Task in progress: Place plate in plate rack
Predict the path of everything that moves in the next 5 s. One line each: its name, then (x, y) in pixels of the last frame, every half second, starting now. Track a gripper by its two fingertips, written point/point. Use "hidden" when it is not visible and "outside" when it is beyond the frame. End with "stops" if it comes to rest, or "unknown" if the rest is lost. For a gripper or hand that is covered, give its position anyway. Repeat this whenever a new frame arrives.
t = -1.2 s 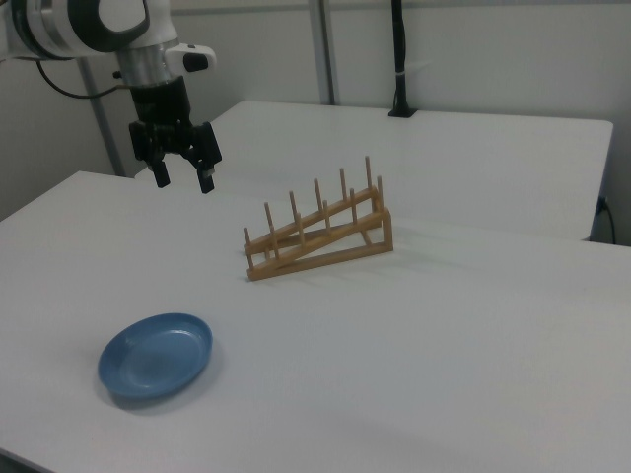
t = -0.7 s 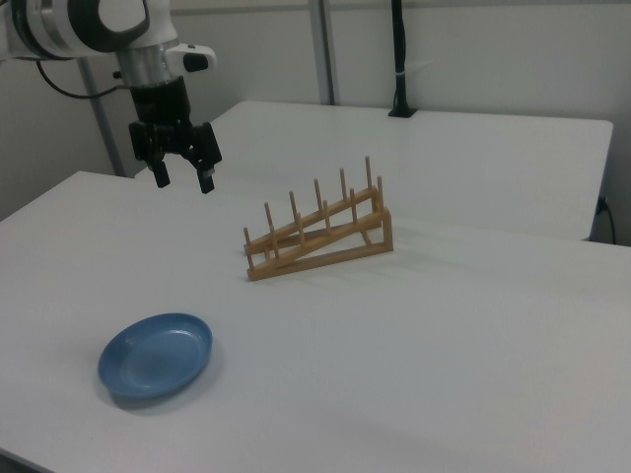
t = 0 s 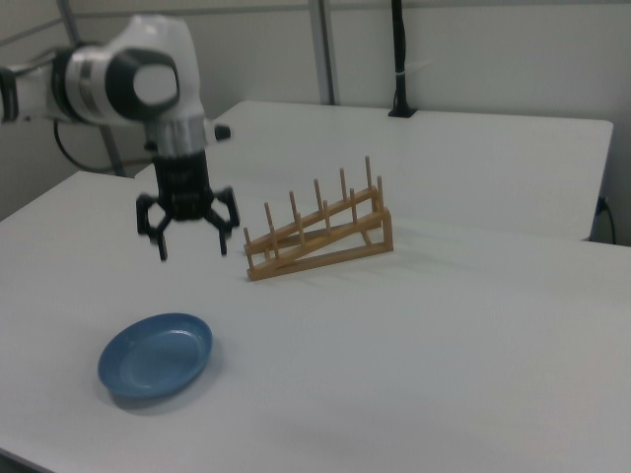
blue plate: (155, 357) (155, 357) (160, 343) (165, 326) (172, 305) (193, 224) (227, 179) (271, 159) (302, 148) (305, 161) (307, 174)
gripper: (224, 254)/(169, 259) (221, 337)/(171, 341) (215, 362)/(199, 363) (211, 359)/(209, 359) (226, 294)/(224, 294) (237, 212)/(236, 212) (272, 150)/(270, 150) (311, 147)/(310, 148) (314, 138)/(314, 138) (319, 149)/(318, 149) (318, 163)/(317, 163)

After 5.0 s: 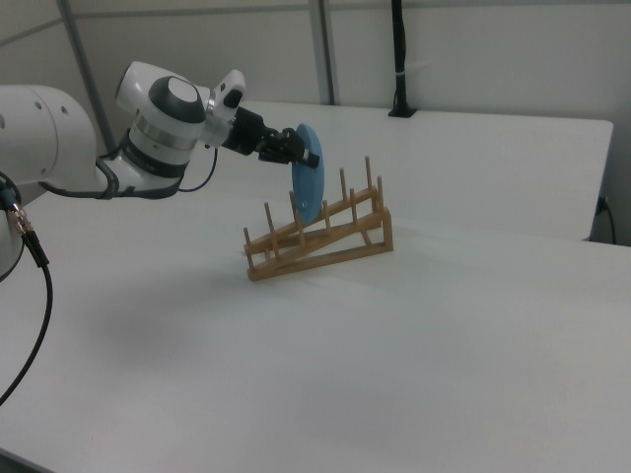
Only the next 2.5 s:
blue plate: (308, 174) (310, 187) (312, 195) stops
gripper: (318, 164)/(317, 164) (319, 174)/(312, 178) (311, 163)/(293, 172) (277, 165)/(255, 160) (229, 184)/(196, 178) (212, 196)/(171, 191)

